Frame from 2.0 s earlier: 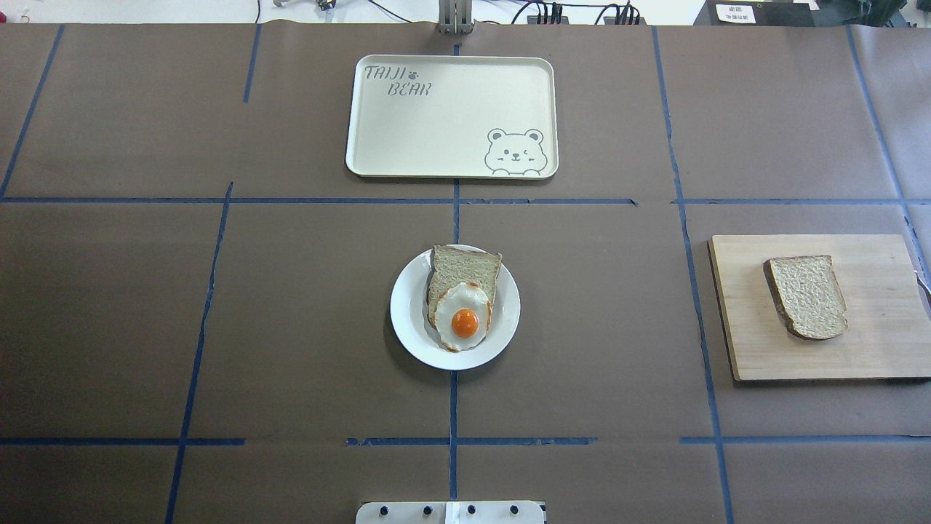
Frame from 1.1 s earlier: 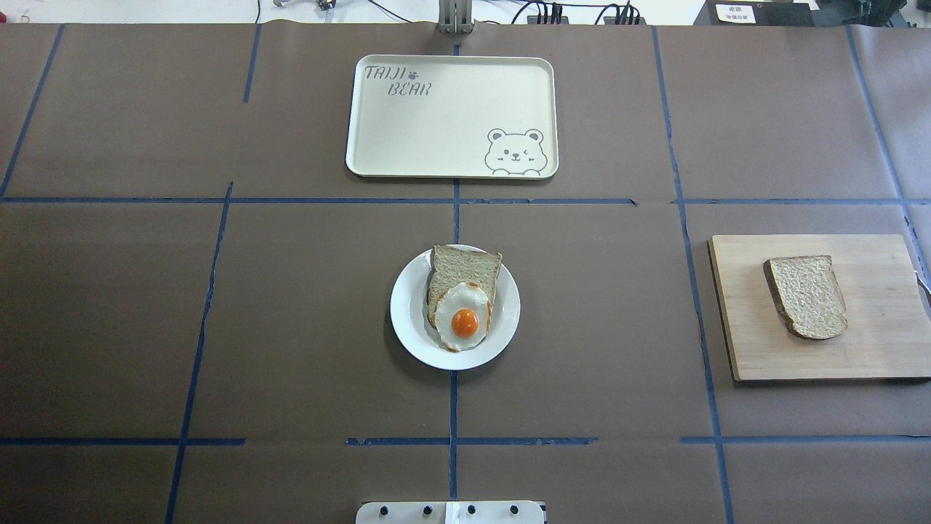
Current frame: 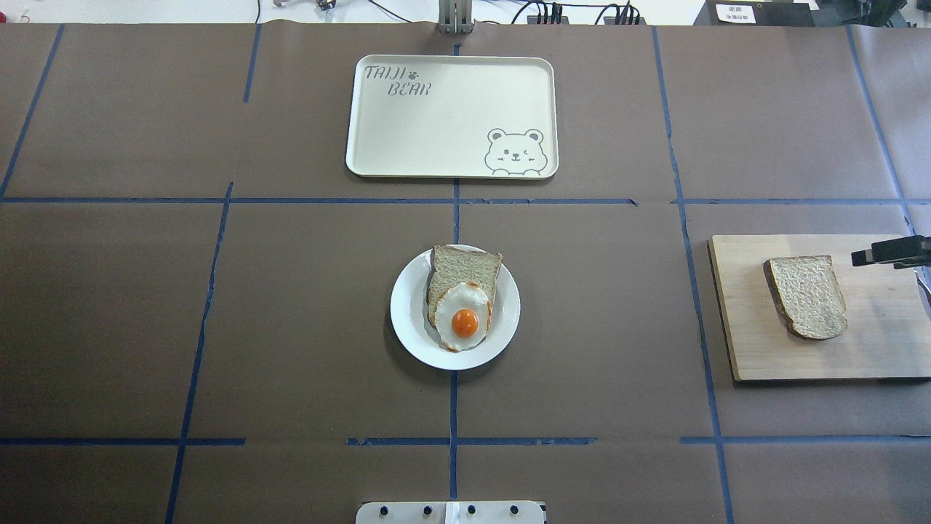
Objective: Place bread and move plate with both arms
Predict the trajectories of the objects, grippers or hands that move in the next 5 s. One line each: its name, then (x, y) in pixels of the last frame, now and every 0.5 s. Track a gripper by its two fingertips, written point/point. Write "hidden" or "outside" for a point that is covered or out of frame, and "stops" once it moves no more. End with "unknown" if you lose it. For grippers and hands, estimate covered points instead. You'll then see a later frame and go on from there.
plain bread slice: (806, 297) (806, 297) (806, 297) (806, 297) (803, 297) (798, 297) (783, 281) (667, 216) (505, 212) (448, 248) (448, 275)
robot's right gripper: (856, 259)/(895, 260) (820, 285)/(854, 287) (824, 301)/(854, 302) (823, 306)/(849, 306) (821, 307)/(842, 307) (829, 308)/(831, 308) (820, 284)/(821, 284) (708, 215)/(709, 216) (527, 210)/(528, 211) (461, 262)/(462, 263) (470, 285)/(471, 286)

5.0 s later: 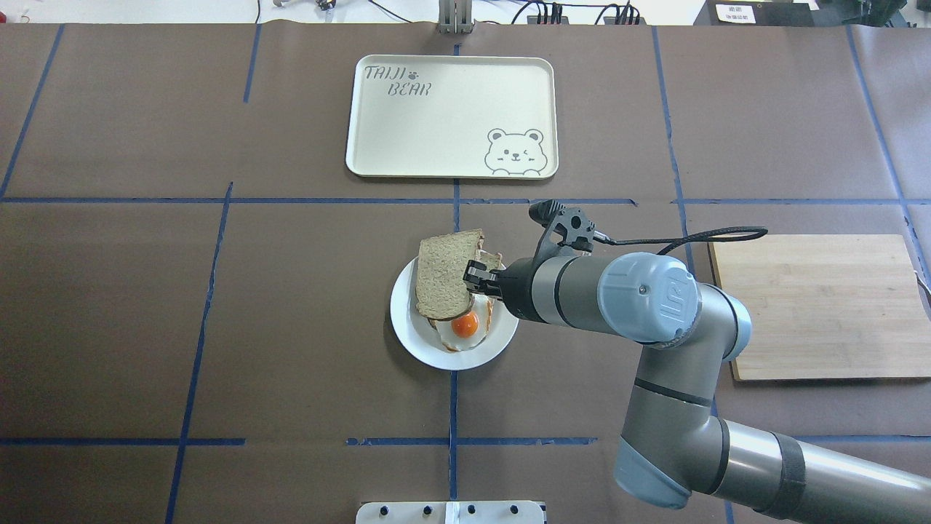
plain bread slice: (448, 275) (458, 285) (455, 293) stops
robot's left gripper: outside outside outside outside outside outside (121, 246)/(163, 239) (295, 293)/(335, 280) (376, 326)/(412, 312) (395, 325)/(418, 315) (400, 322)/(416, 314)
robot's right gripper: (470, 285)/(471, 286) (481, 300)/(482, 301) (471, 303)/(500, 316) (541, 239)/(595, 255) (705, 175)/(763, 171) outside outside stops

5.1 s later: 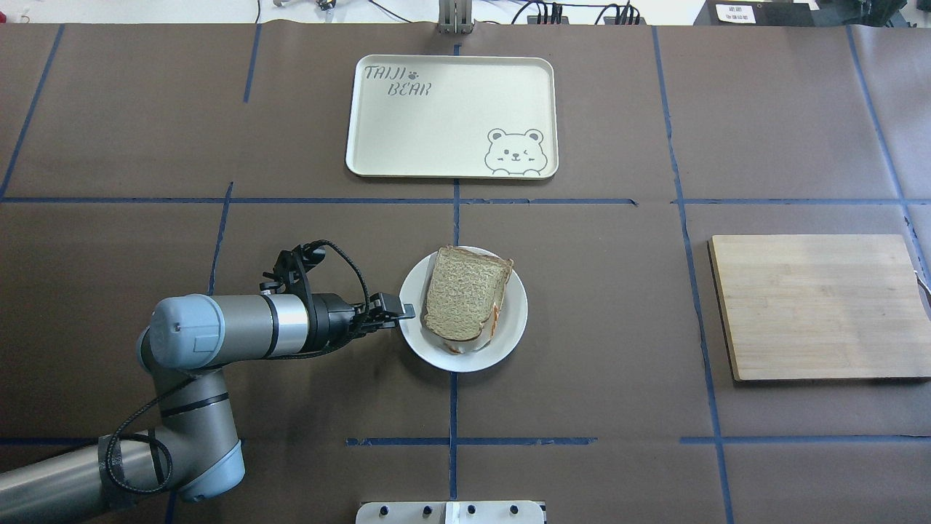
plain bread slice: (464, 294) (464, 295) (464, 295) (468, 293) (465, 241) (462, 181) (458, 121) (453, 100) (449, 94) stops
white round plate: (464, 309) (464, 309) (464, 309) (468, 307) (467, 256) (465, 196) (463, 137) (460, 115) (456, 107) stops
fried egg: (470, 319) (470, 319) (470, 319) (474, 316) (473, 263) (472, 202) (471, 141) (466, 119) (462, 111) stops
egg-topped bread slice: (471, 291) (471, 291) (471, 291) (475, 289) (472, 238) (467, 179) (463, 121) (458, 99) stops
robot's left gripper: (399, 320)/(416, 311) (398, 320)/(415, 310) (409, 318)/(423, 310) (416, 316)/(424, 311) (421, 291)/(423, 290) (414, 225)/(415, 223) (427, 153)/(428, 152) (426, 130)/(427, 127) (397, 130)/(414, 97) (325, 138)/(353, 100) (200, 135)/(236, 119)

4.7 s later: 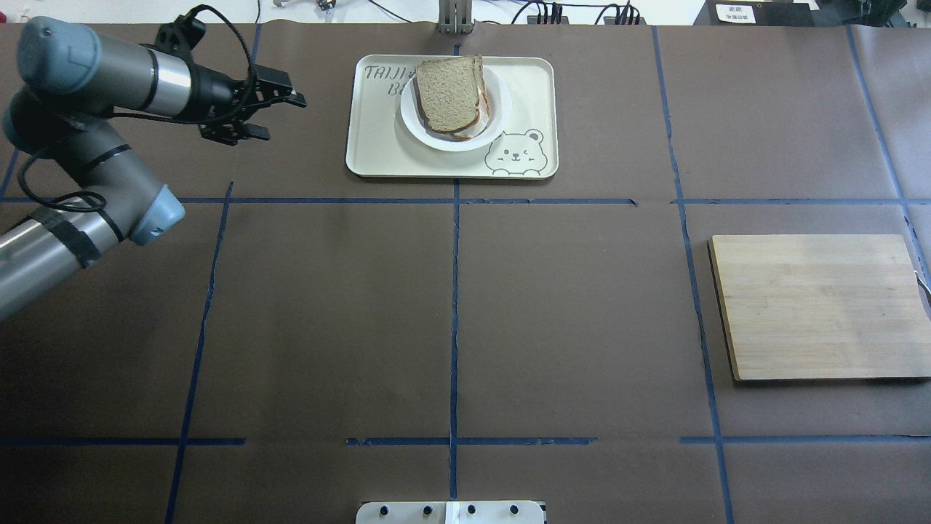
robot's left gripper: (272, 135)/(305, 105) (145, 132)/(184, 126) (9, 109)/(52, 125) outside outside outside stops

